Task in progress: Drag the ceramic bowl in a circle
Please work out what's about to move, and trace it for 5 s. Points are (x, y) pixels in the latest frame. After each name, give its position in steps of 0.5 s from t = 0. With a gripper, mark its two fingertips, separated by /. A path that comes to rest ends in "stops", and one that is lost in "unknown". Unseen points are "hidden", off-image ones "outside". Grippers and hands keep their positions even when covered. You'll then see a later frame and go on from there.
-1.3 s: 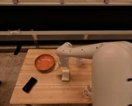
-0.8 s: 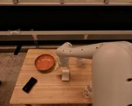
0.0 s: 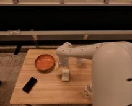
orange ceramic bowl: (45, 62) (45, 62) (45, 62) (45, 63) (44, 67) (49, 68) (50, 65) (45, 66) (46, 69) (54, 67) (50, 64)
robot's right gripper: (56, 71)/(69, 69) (56, 70)/(69, 68) (49, 67)/(62, 65) (49, 67)/(57, 65) (52, 68)/(53, 67) (58, 68)/(59, 68) (61, 63)/(61, 63) (53, 64)/(54, 64) (53, 67)/(54, 67) (63, 66)/(63, 66) (59, 62)/(60, 62)

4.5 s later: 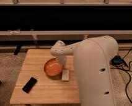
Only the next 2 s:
orange ceramic bowl: (54, 67) (50, 64) (45, 68) (47, 70) (50, 70)
robot's right gripper: (63, 66)/(63, 66) (59, 62)/(60, 62) (52, 65)/(53, 65) (56, 68)/(57, 68) (58, 68)/(65, 66)

